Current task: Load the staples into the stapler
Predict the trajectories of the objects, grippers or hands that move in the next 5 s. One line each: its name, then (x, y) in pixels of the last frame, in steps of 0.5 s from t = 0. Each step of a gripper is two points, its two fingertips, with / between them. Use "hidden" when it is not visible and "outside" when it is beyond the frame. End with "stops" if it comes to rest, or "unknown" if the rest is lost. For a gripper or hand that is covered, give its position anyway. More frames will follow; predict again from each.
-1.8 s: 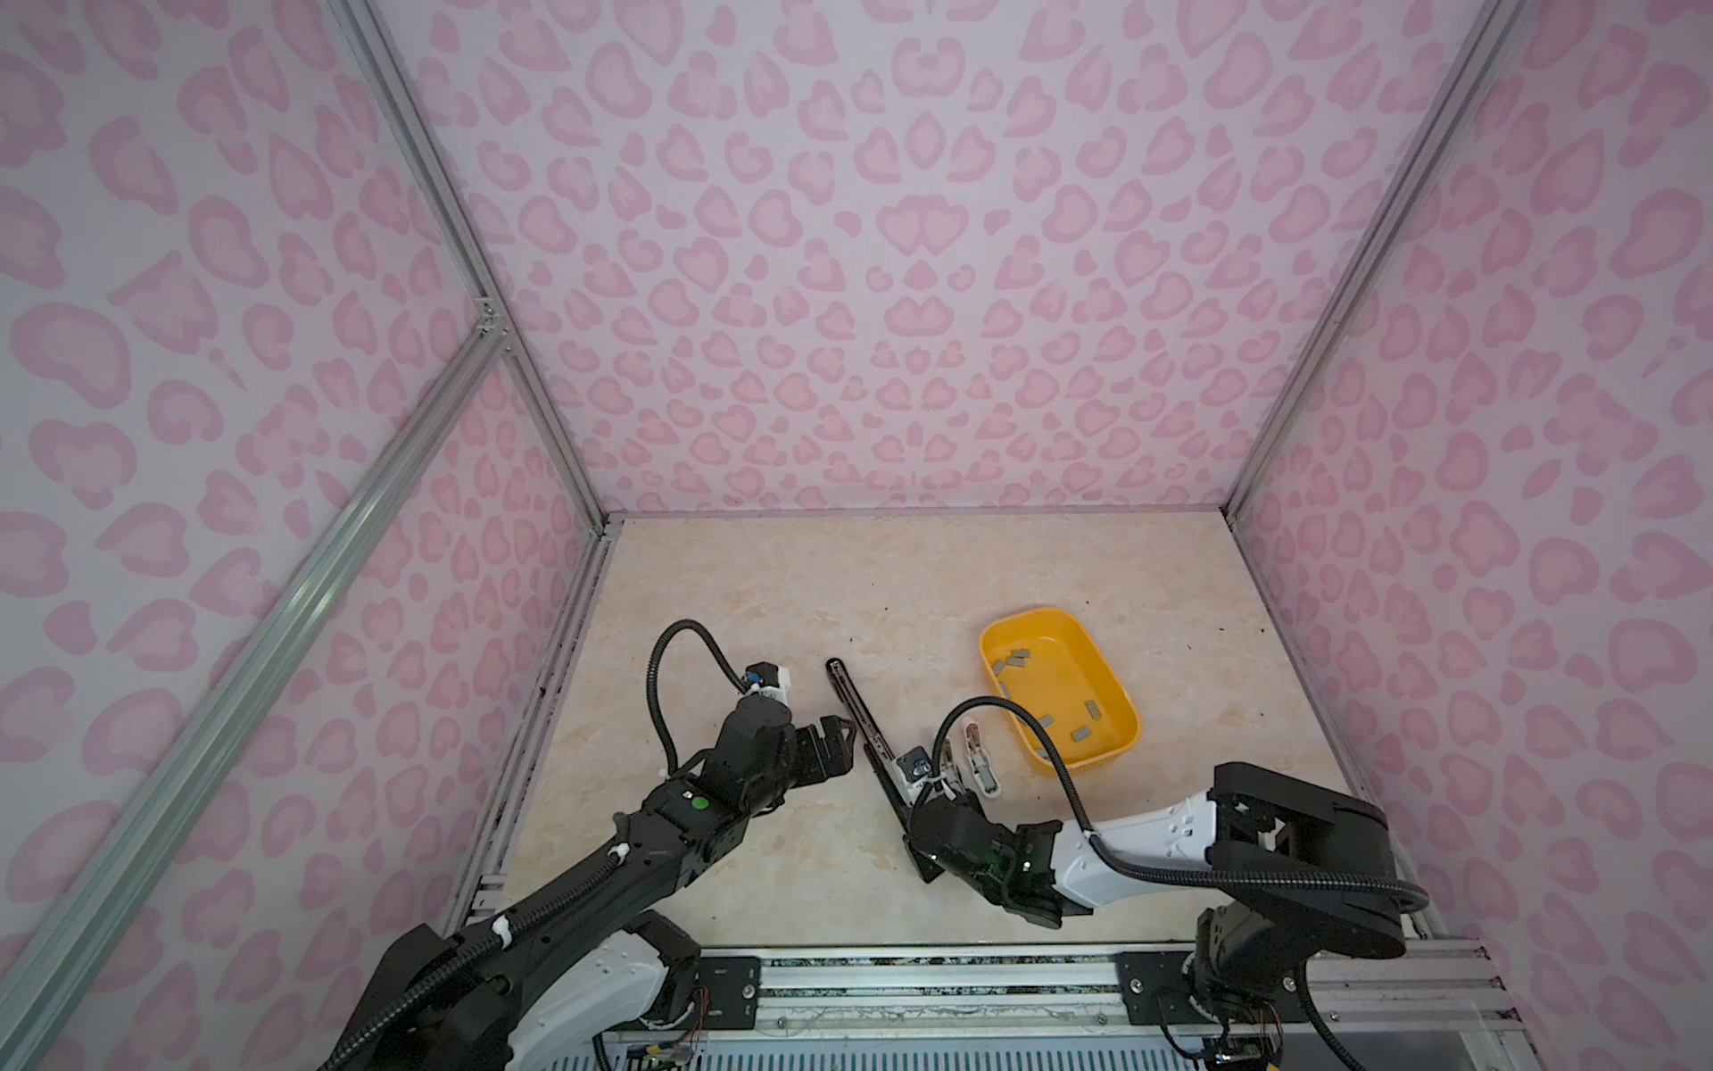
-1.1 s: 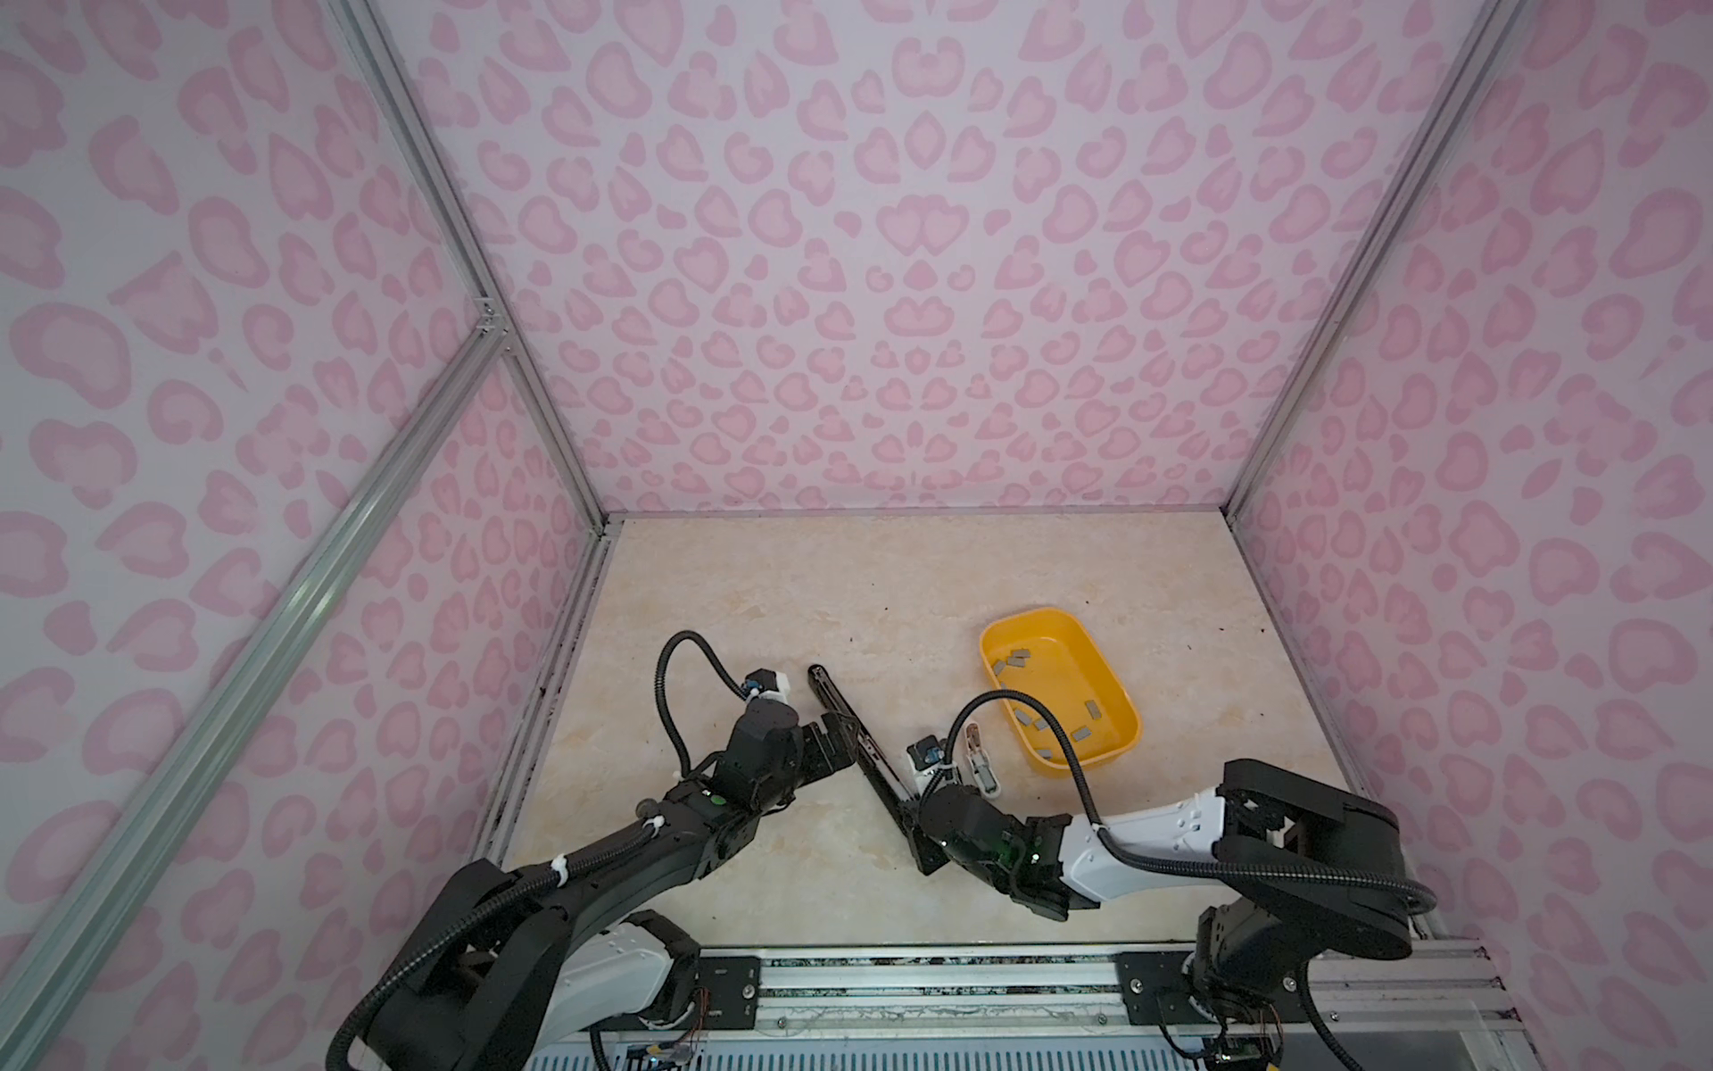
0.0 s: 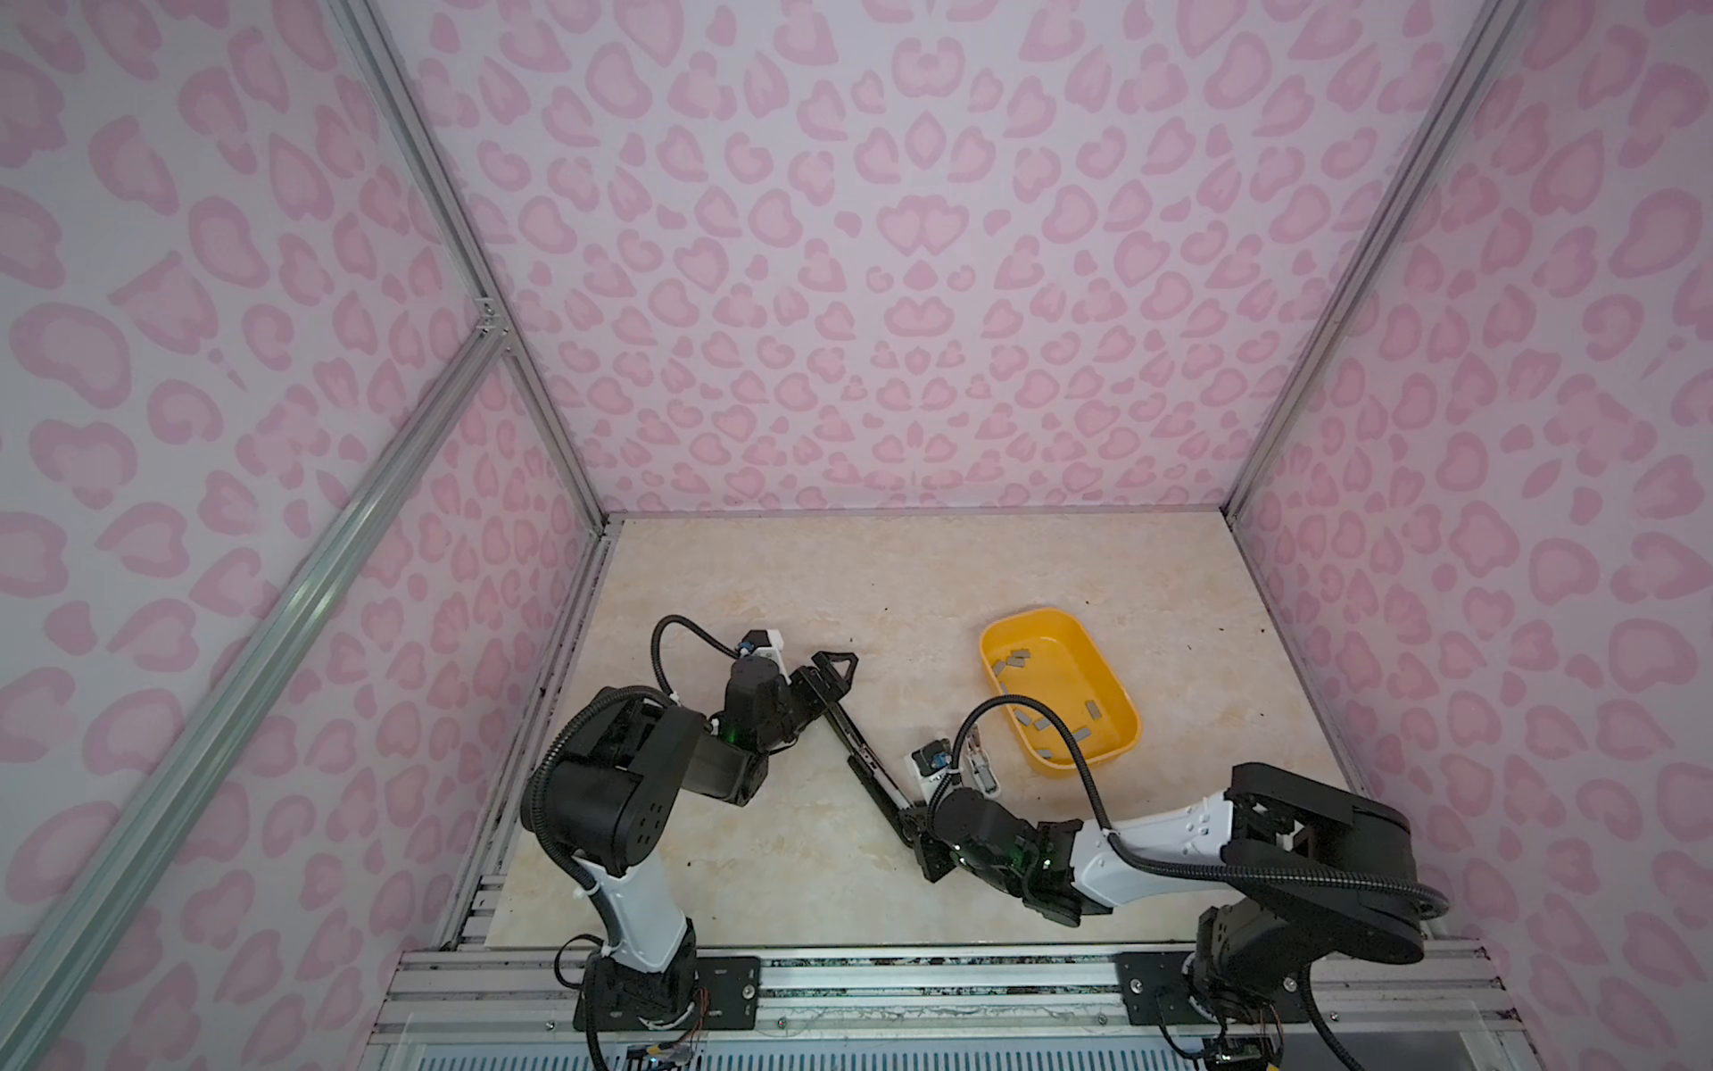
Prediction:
long black stapler: (873, 774) (873, 774) (873, 774) (873, 774) (873, 774) (873, 774) (873, 776) (875, 787) (881, 801) (889, 811) (894, 819)
robot's left gripper: (820, 693)/(855, 662) (814, 692)/(842, 670) (816, 693)/(839, 677) (815, 693)/(839, 678) (814, 694)/(838, 679) (812, 678)/(836, 668) (824, 679)/(846, 675) (834, 691)/(858, 695) (844, 713)/(873, 725) (853, 727)/(890, 747) (857, 737)/(905, 767)

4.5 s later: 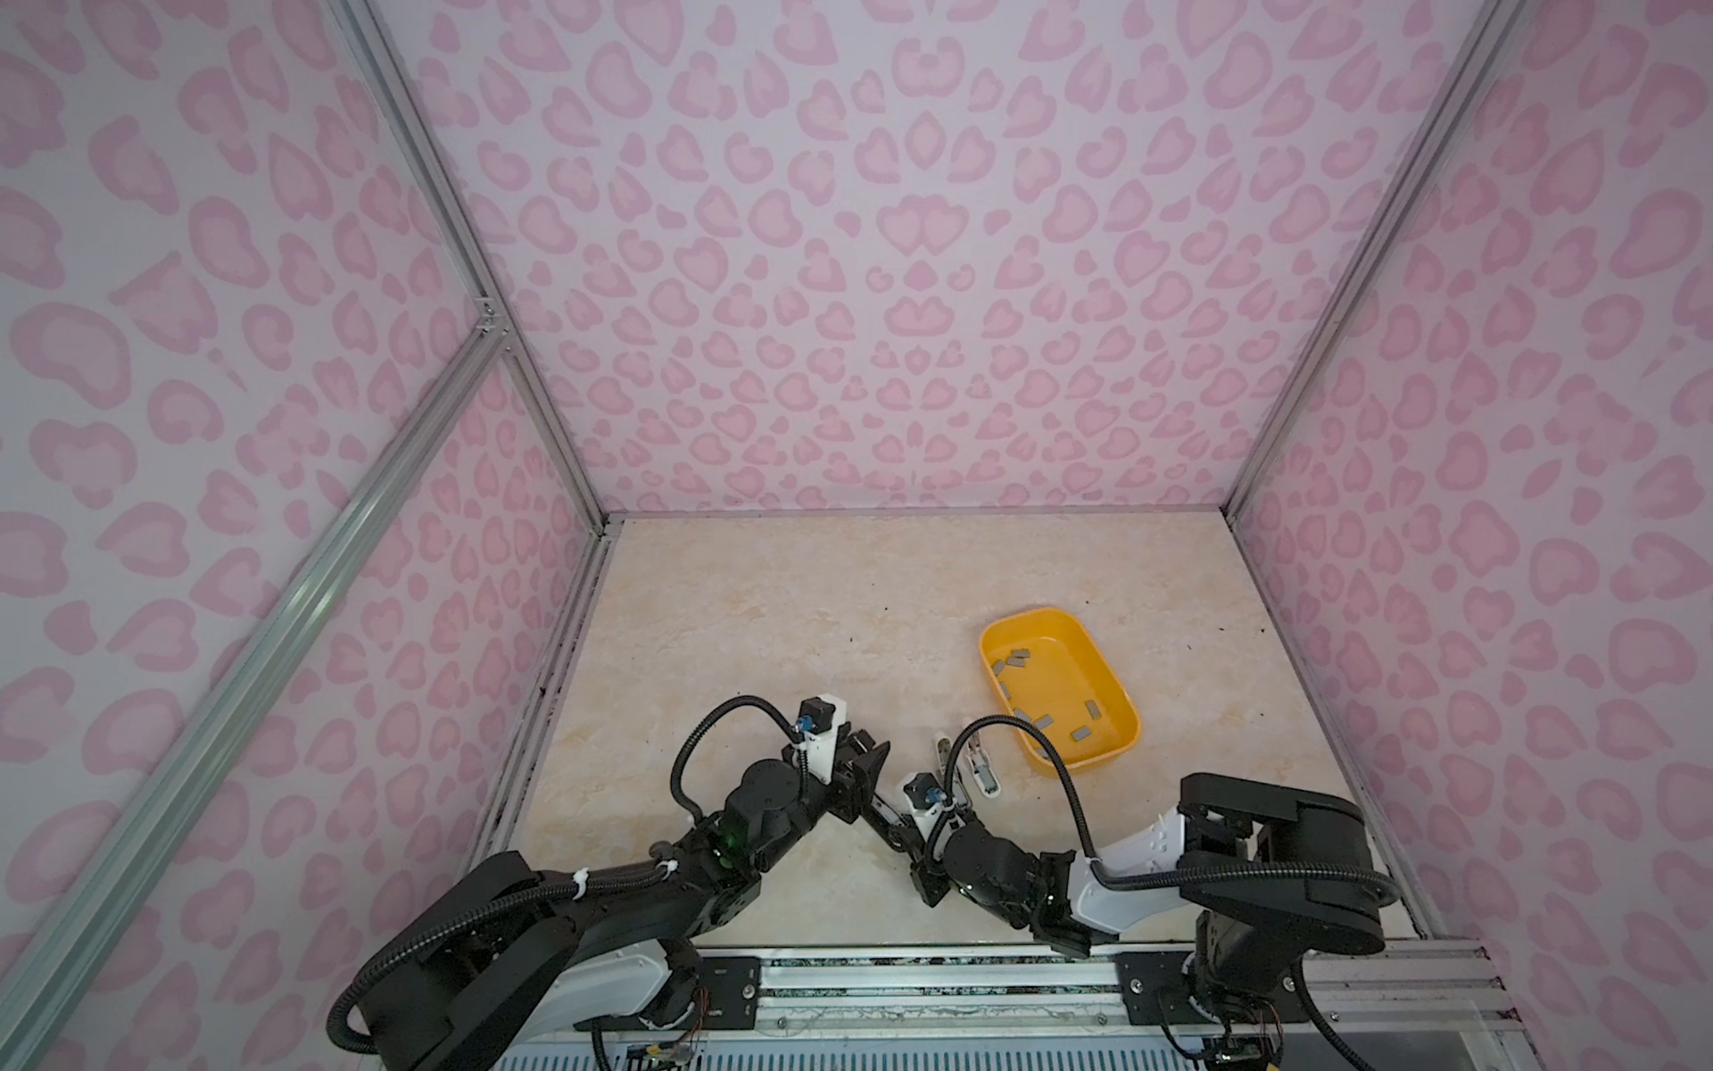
robot's left gripper: (853, 727)/(890, 747) (857, 737)/(905, 767) (850, 713)/(906, 742) (818, 718)/(879, 730) (809, 741)/(868, 746) (810, 751)/(866, 755) (819, 760)/(874, 765) (827, 757)/(882, 763) (824, 757)/(879, 762) (819, 745)/(876, 747) (773, 682)/(841, 649)

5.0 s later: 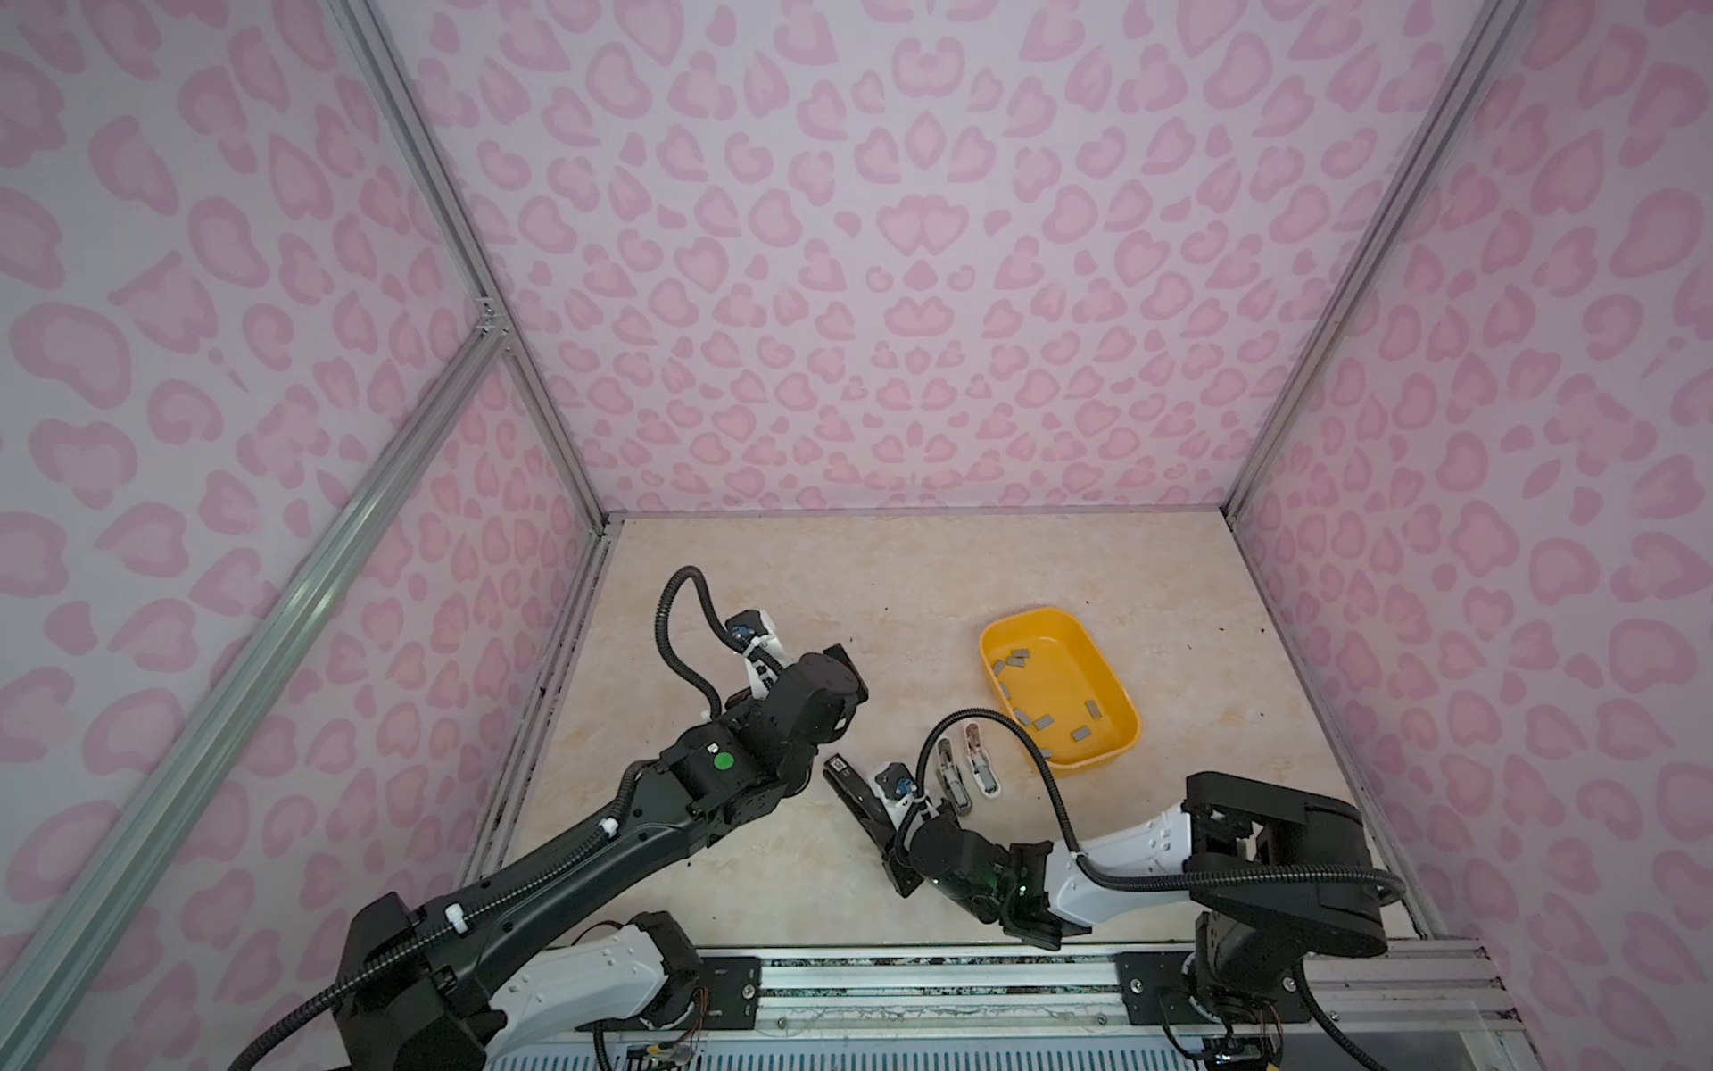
long black stapler: (867, 811) (848, 781) (837, 770) stops
robot's left gripper: (773, 682)/(841, 649) (745, 684)/(808, 643) (746, 685)/(808, 643) (787, 681)/(852, 648) (875, 680)/(942, 678) (889, 680)/(954, 682) (883, 687)/(948, 691) (867, 687)/(931, 688) (847, 686)/(904, 684) (862, 702)/(909, 707) (872, 717)/(912, 727)
robot's right gripper: (863, 822)/(884, 803) (851, 786)/(867, 778) (822, 787)/(857, 771) (901, 777)/(936, 761) (951, 797)/(979, 782) (940, 811)/(966, 796) (948, 809)/(975, 794) (947, 806)/(966, 795) (941, 807)/(955, 798) stops

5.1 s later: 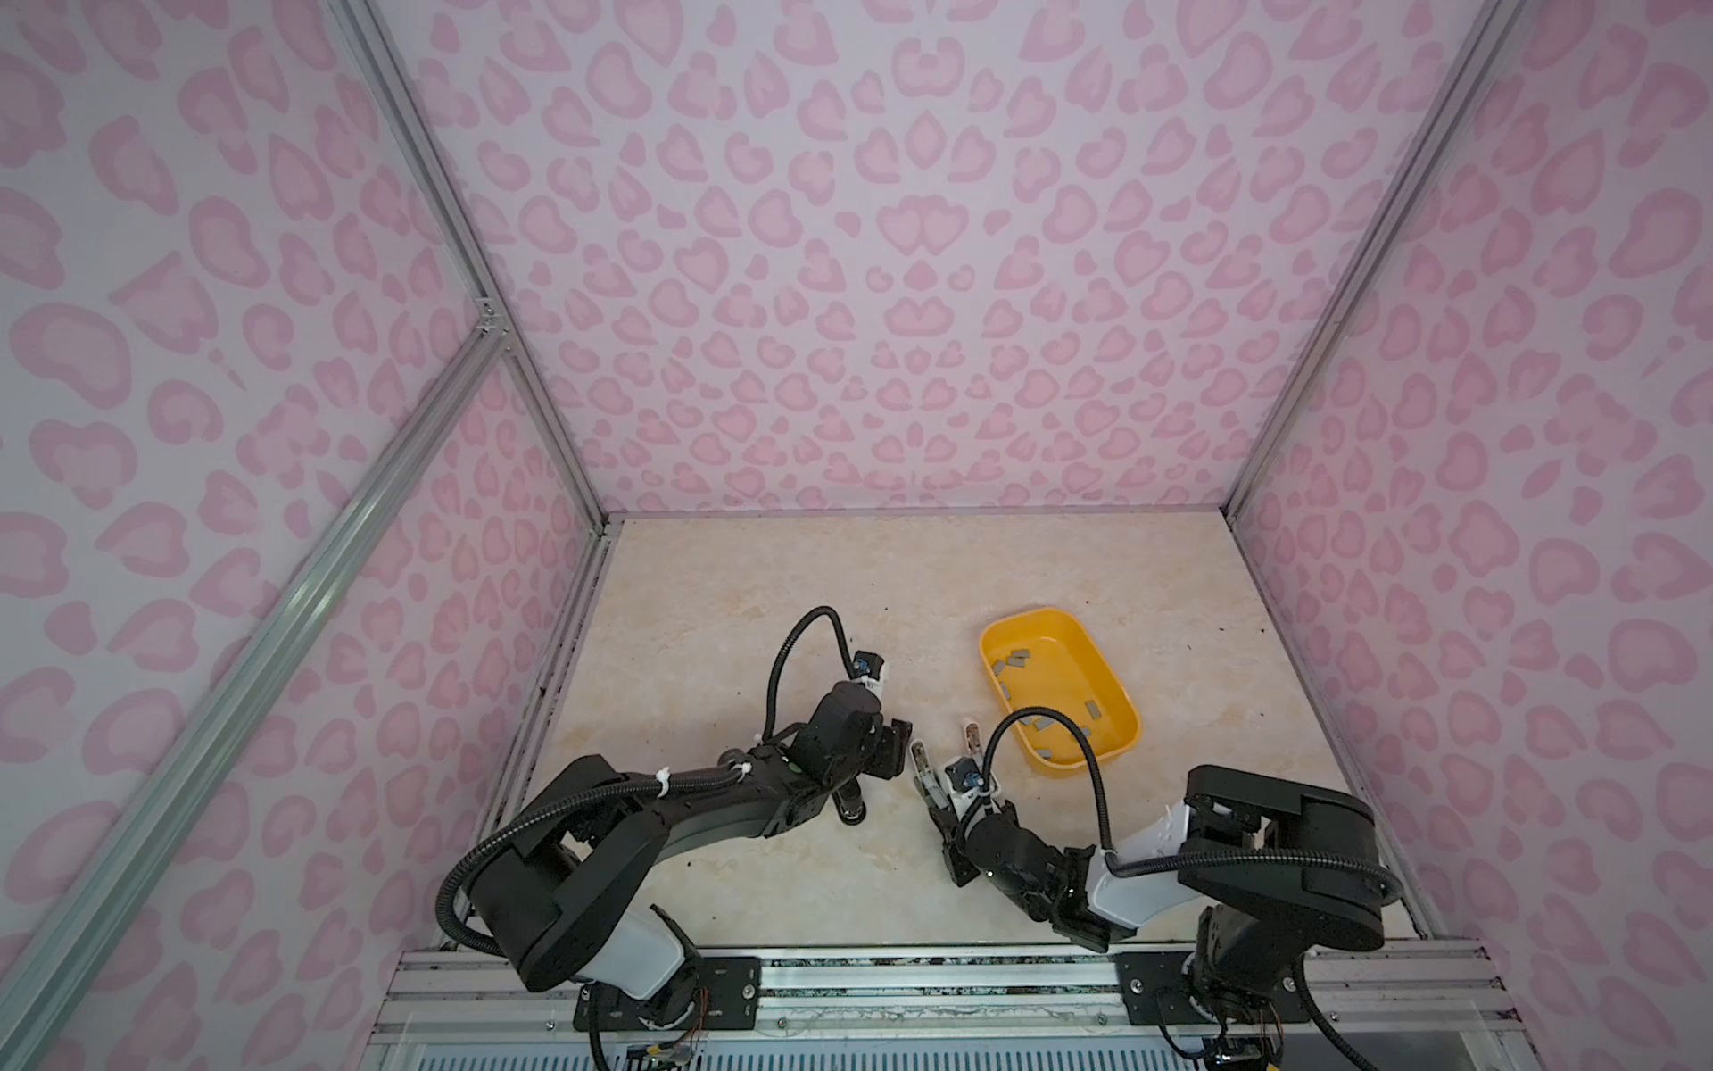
robot's left gripper: (872, 718)/(912, 729) (862, 715)/(902, 723) (889, 738)/(923, 754) (910, 756)/(940, 777) (908, 757)/(937, 777) (901, 762)/(930, 781) (908, 763)/(934, 782) stops

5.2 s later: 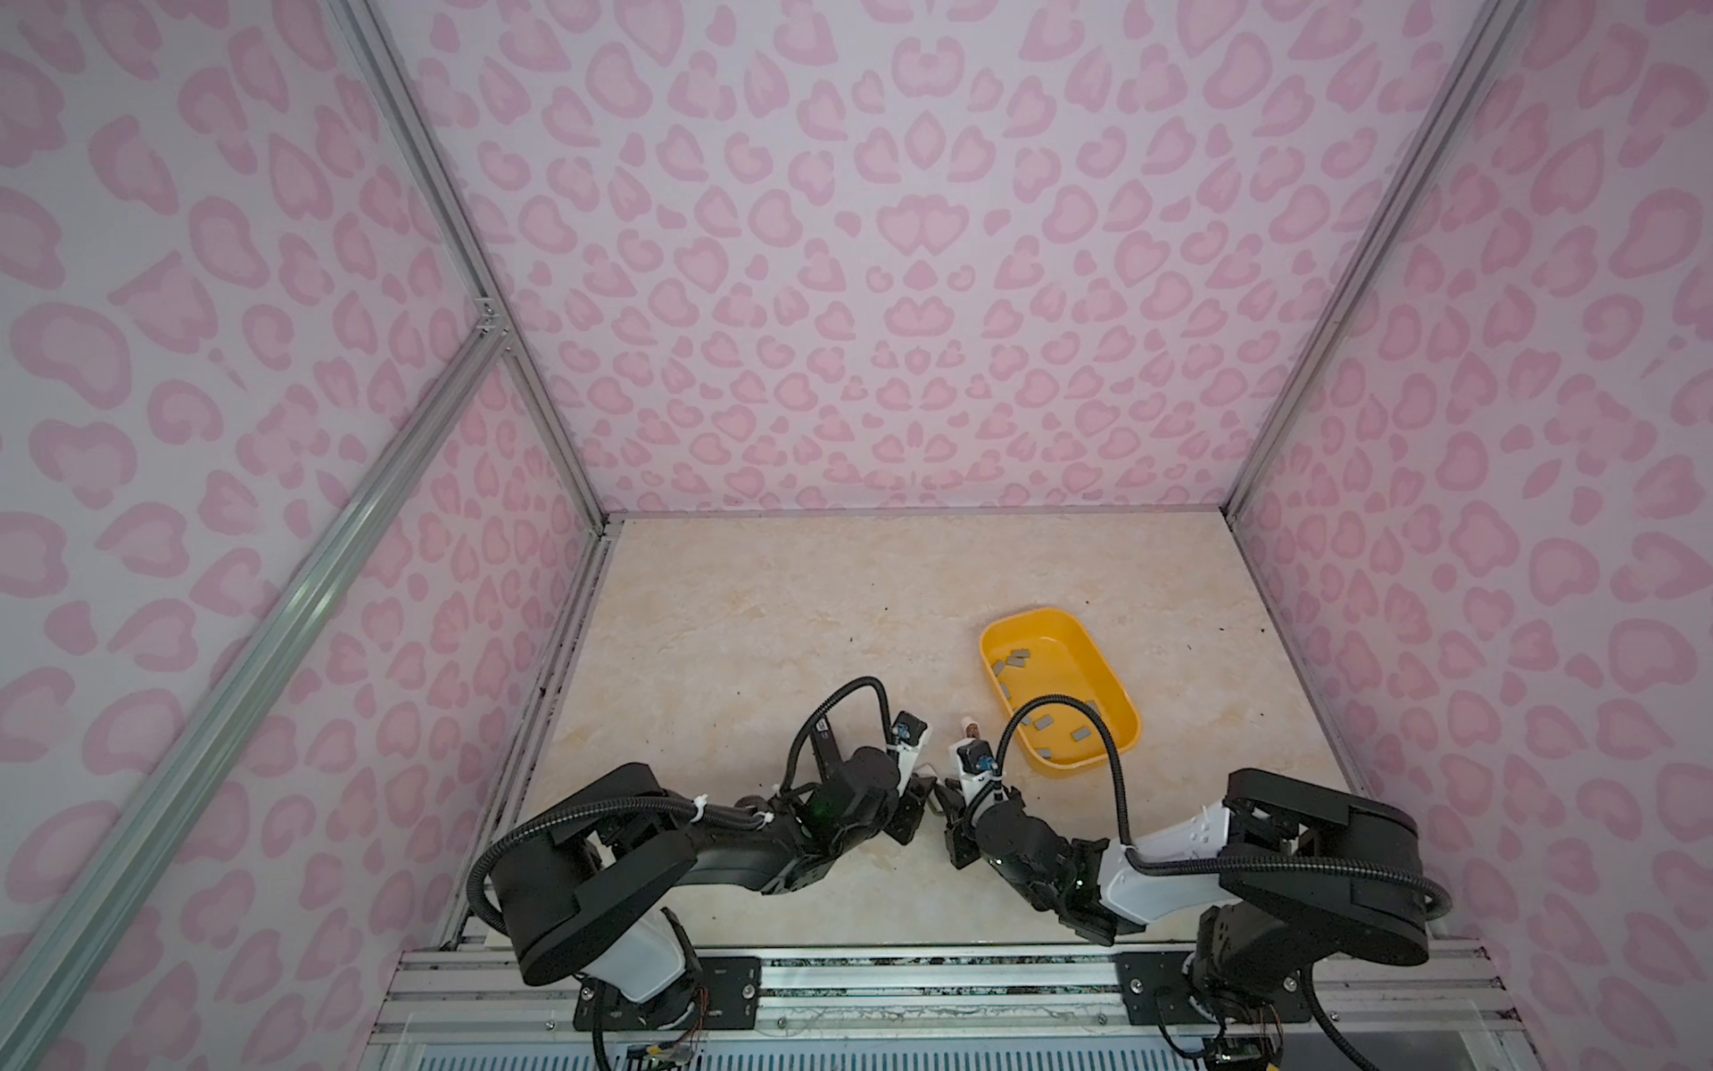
small beige stapler: (937, 798) (937, 798) (929, 792) (912, 791) (893, 792) stops
robot's left gripper: (915, 770)/(936, 785) (901, 754)/(928, 770) (820, 721)/(871, 732) (770, 745)/(827, 749) (766, 748)/(824, 752) (789, 733)/(849, 736) (879, 690)/(940, 687) (887, 690)/(947, 687) (890, 689)/(951, 686) (871, 688)/(930, 690) (868, 684)/(914, 684)
robot's right gripper: (937, 791)/(946, 786) (927, 779)/(946, 768) (912, 801)/(947, 778) (891, 793)/(908, 783) (872, 788)/(906, 771) (955, 784)/(988, 772) (984, 798)/(1017, 787) (972, 799)/(1001, 788) (976, 796)/(995, 789) (964, 802)/(977, 795) (955, 804)/(968, 797)

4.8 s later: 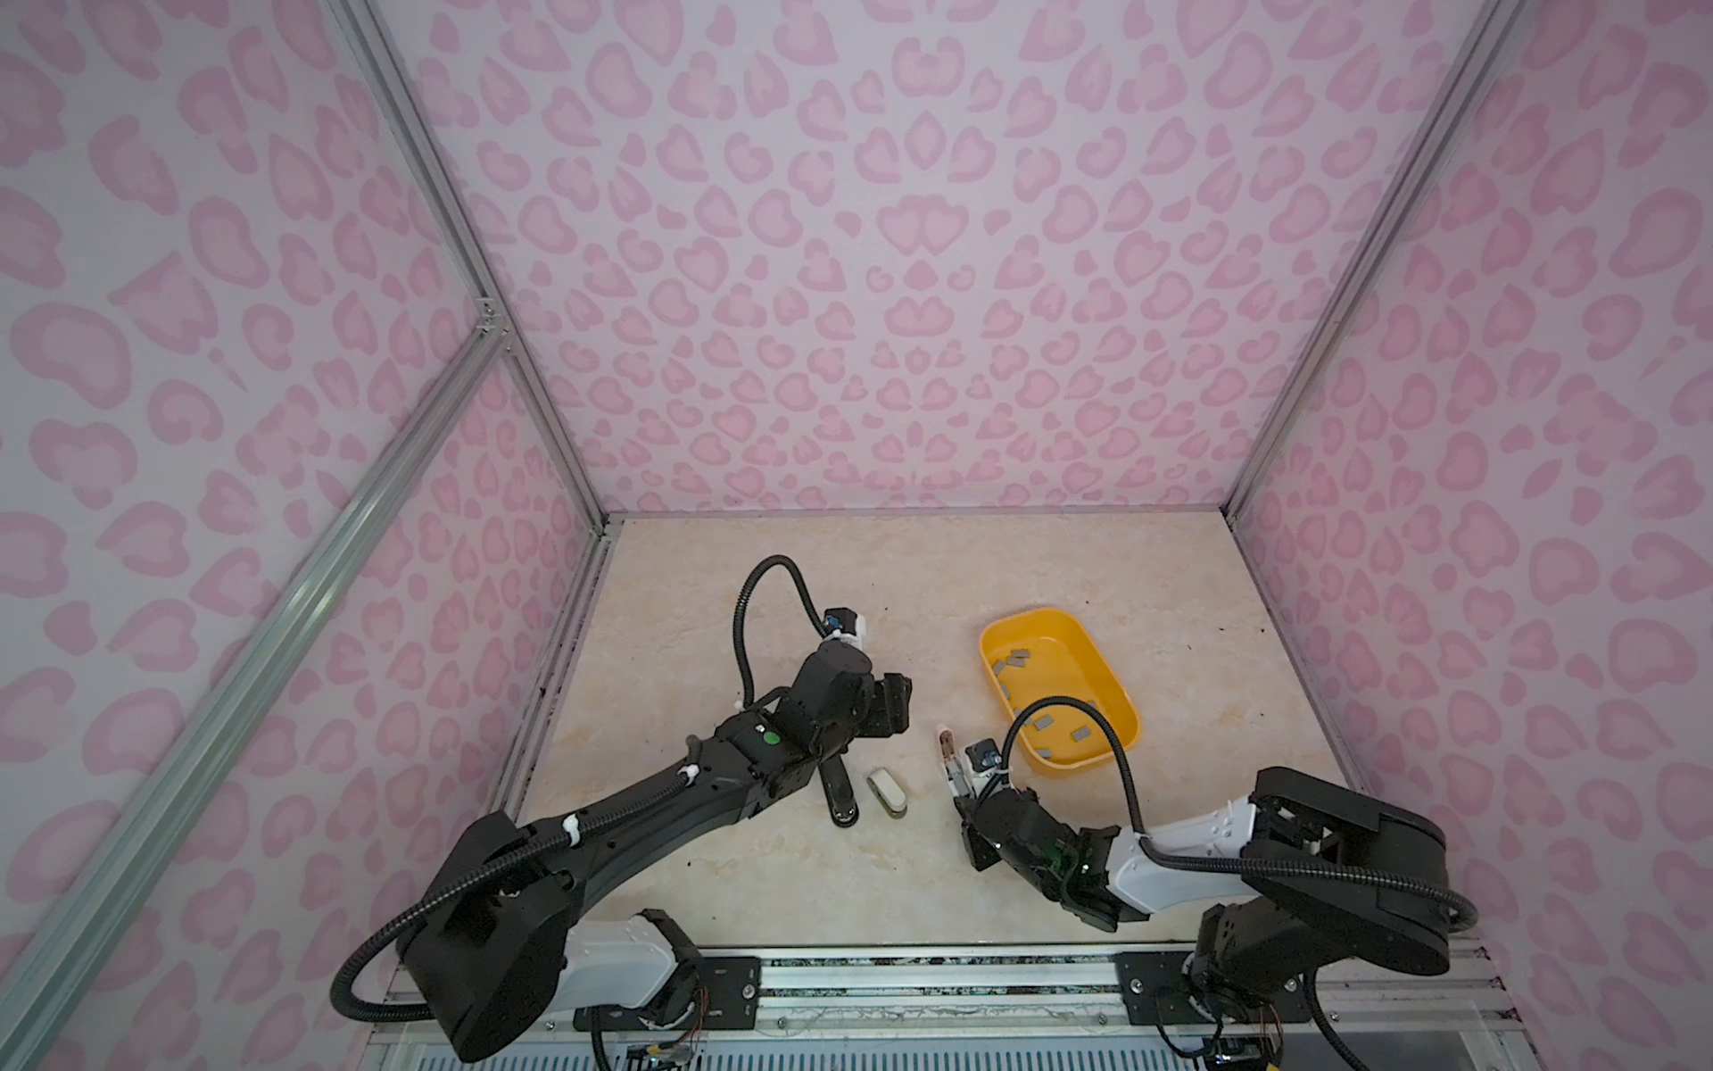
robot's left gripper: (860, 684)/(910, 684) (879, 684)/(919, 685) (891, 694)/(927, 696) (905, 708)/(938, 713) (912, 732)/(937, 737) (917, 738)/(941, 745) (886, 714)/(913, 719) (856, 720)/(885, 725) (855, 724)/(884, 729) (856, 724)/(885, 729) (850, 705)/(878, 706)
robot's right gripper: (957, 803)/(970, 796) (954, 805)/(966, 798) (952, 806)/(964, 799) (951, 806)/(964, 799) (952, 805)/(963, 799) (951, 806)/(965, 799) (920, 797)/(962, 776) (914, 778)/(960, 764) (944, 782)/(970, 774) (936, 781)/(962, 771) (941, 794)/(954, 788)

